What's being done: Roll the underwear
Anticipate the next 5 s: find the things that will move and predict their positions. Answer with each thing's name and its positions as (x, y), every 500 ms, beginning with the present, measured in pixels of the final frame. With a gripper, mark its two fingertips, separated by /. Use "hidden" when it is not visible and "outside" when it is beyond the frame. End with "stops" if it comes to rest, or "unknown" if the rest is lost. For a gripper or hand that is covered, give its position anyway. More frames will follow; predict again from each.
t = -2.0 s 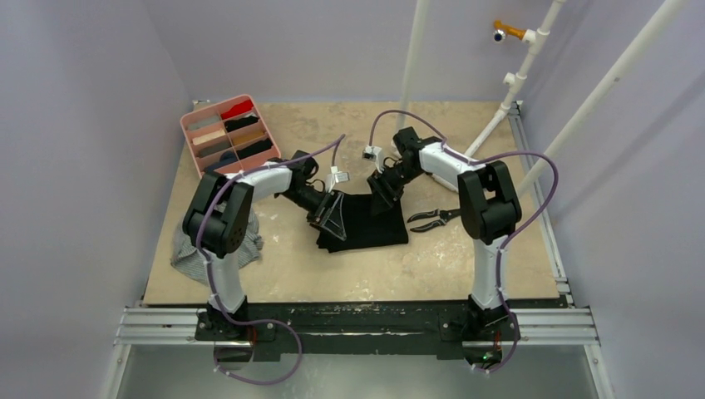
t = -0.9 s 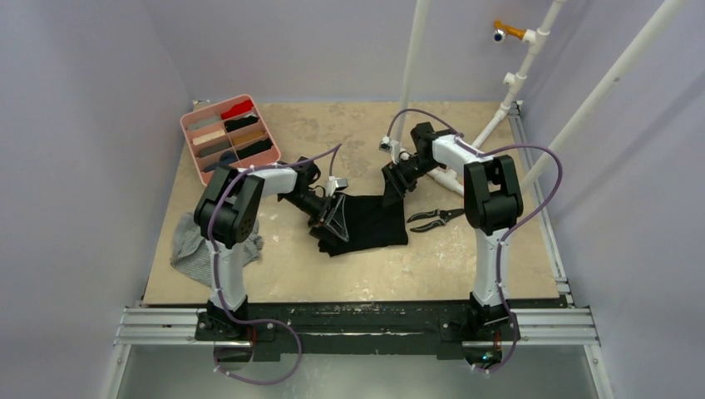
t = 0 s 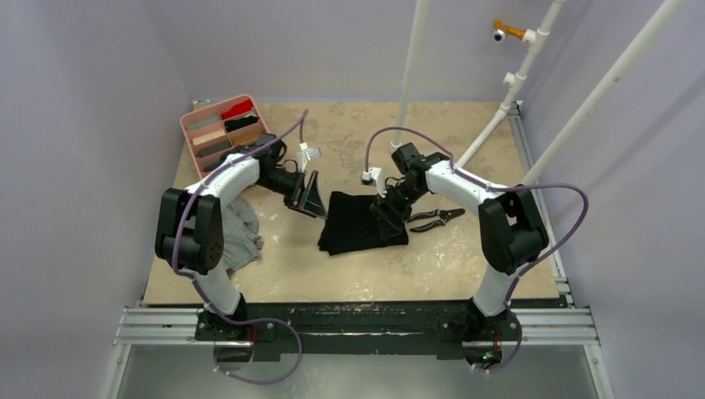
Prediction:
black underwear: (362, 223) (349, 227) (330, 233) (331, 237) (335, 240) (344, 236) (355, 229) (355, 234) (347, 249) (346, 250) (349, 244)
robot's left gripper: (318, 216)/(327, 217) (279, 204)/(291, 206) (251, 204)/(269, 208) (240, 208)/(261, 213) (236, 206)/(258, 211) (234, 206)/(256, 212) (234, 205)/(257, 210) (228, 204)/(252, 209) (213, 202)/(241, 205) (224, 199)/(249, 206) (232, 201)/(257, 214)
robot's right gripper: (381, 237)/(387, 224) (367, 217)/(376, 205) (330, 223)/(334, 205) (338, 248)/(339, 227) (337, 264)/(337, 243) (380, 223)/(384, 201) (341, 208)/(349, 190) (329, 224)/(332, 205) (333, 256)/(328, 233) (368, 251)/(367, 228) (371, 213)/(376, 192)

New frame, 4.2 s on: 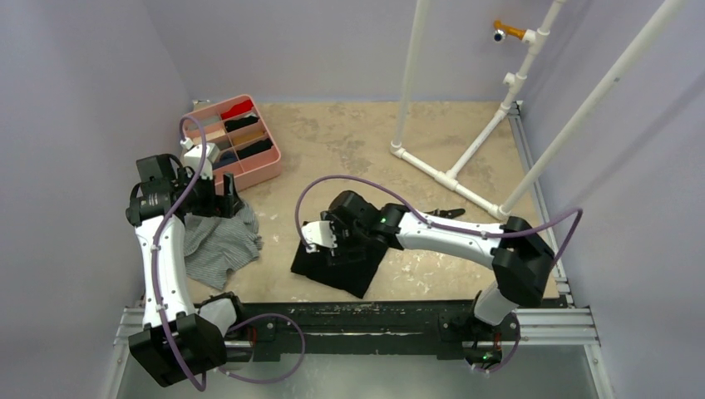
black underwear: (344, 254) (347, 248) (350, 242) (353, 237) (356, 231) (352, 232) (349, 234) (347, 233) (348, 233) (350, 234) (354, 240)
robot's left gripper: (215, 201)/(242, 204) (227, 199)/(251, 209) (236, 204)/(260, 216) (241, 204)/(263, 216) (245, 204)/(266, 217) (249, 209)/(270, 224) (276, 221)/(291, 243) (317, 239)/(318, 264) (319, 250)/(317, 267) (320, 258)/(319, 261) (322, 275)/(322, 275)
robot's right gripper: (343, 252)/(339, 227) (370, 245)/(370, 222) (376, 212)/(381, 191) (387, 260)/(387, 240) (388, 258)/(388, 244) (383, 249)/(383, 245) (378, 249)/(378, 249) (375, 247)/(375, 247) (376, 247)/(376, 247) (376, 248)/(376, 248) (386, 264)/(386, 264)

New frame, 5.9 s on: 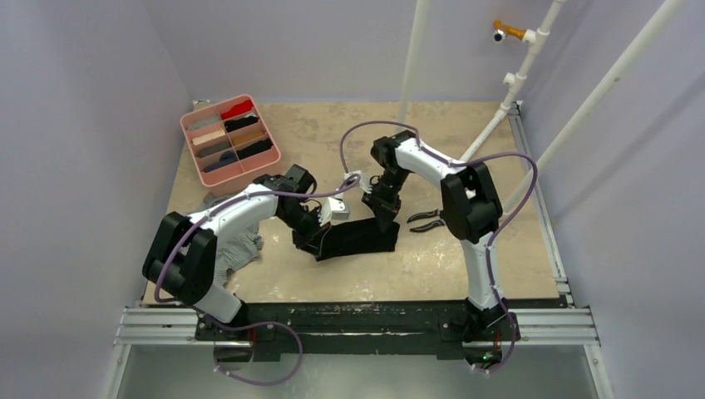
black underwear: (357, 237) (360, 230) (362, 223) (363, 220) stops
robot's left gripper: (320, 256)/(320, 256) (321, 244)/(321, 244) (326, 228)/(326, 228) (326, 220)/(326, 220) (327, 220)/(327, 220) (326, 219)/(326, 219) (327, 218)/(327, 218) (328, 219)/(328, 219) (327, 221)/(334, 222) (328, 225)/(337, 226) (328, 225)/(339, 227)
robot's right gripper: (381, 231)/(381, 231) (381, 223)/(381, 223) (384, 217)/(385, 215) (386, 213)/(387, 209) (384, 212)/(388, 203) (381, 199)/(385, 189) (372, 210)/(373, 206) (370, 211)/(370, 209) stops

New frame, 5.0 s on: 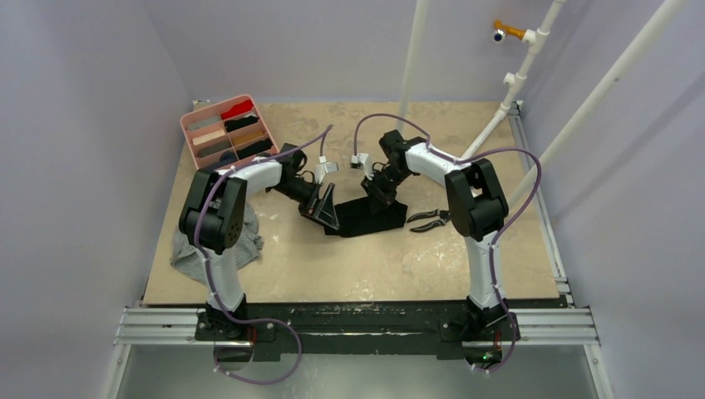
robot's right gripper: (371, 214)/(371, 213) (371, 213)/(371, 212) (372, 213)/(372, 212) (373, 213)/(374, 212) (373, 212)/(376, 206) (369, 205)/(371, 200) (372, 210)/(373, 206) (372, 210)/(373, 206) (371, 210)/(373, 207) (371, 210)/(374, 206) (372, 202)/(375, 194)

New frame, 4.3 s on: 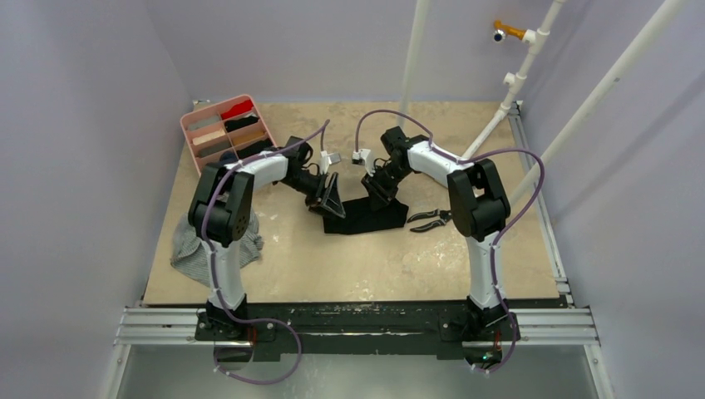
black underwear: (363, 216) (363, 215) (363, 214) (361, 210) (358, 203) (349, 203) (339, 207) (335, 208) (340, 208) (348, 208) (350, 207)
robot's left gripper: (337, 218)/(345, 216) (337, 219)/(345, 216) (336, 220)/(345, 216) (336, 219)/(346, 215) (324, 203)/(336, 201) (276, 196)/(286, 194) (250, 197)/(259, 192) (242, 199)/(249, 191) (236, 197)/(247, 192) (237, 196)/(257, 199) (249, 181)/(273, 196)
robot's right gripper: (371, 210)/(373, 207) (371, 208)/(375, 201) (379, 209)/(383, 201) (390, 218)/(394, 212) (383, 196)/(387, 189) (351, 196)/(354, 180) (312, 196)/(315, 180) (296, 210)/(300, 199) (299, 226)/(302, 215) (329, 239)/(331, 224) (330, 215)/(338, 186)

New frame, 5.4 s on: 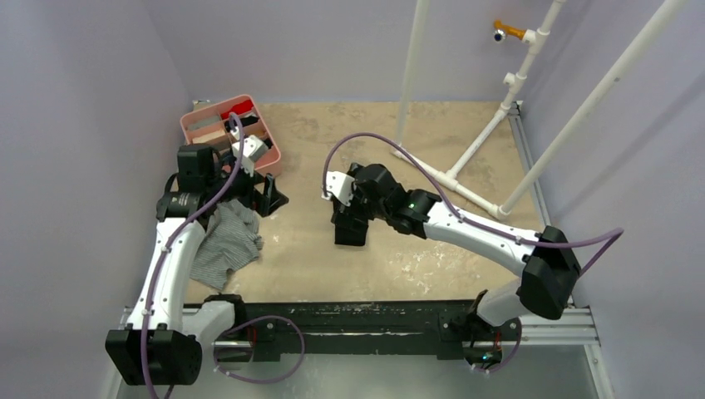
robot's left gripper: (265, 180)/(287, 198) (288, 194)/(301, 202) (286, 199)/(303, 208) (282, 199)/(300, 208) (281, 199)/(300, 209) (278, 201)/(296, 213) (274, 216)/(290, 233) (299, 226)/(307, 254) (335, 233)/(335, 265) (349, 232)/(350, 263) (351, 247)/(352, 260)
robot's right gripper: (349, 215)/(360, 183) (357, 227)/(367, 196) (358, 243)/(366, 217) (355, 250)/(359, 230) (355, 246)/(358, 233) (353, 240)/(354, 239) (352, 246)/(352, 246) (351, 239)/(351, 239) (357, 250)/(357, 250) stops

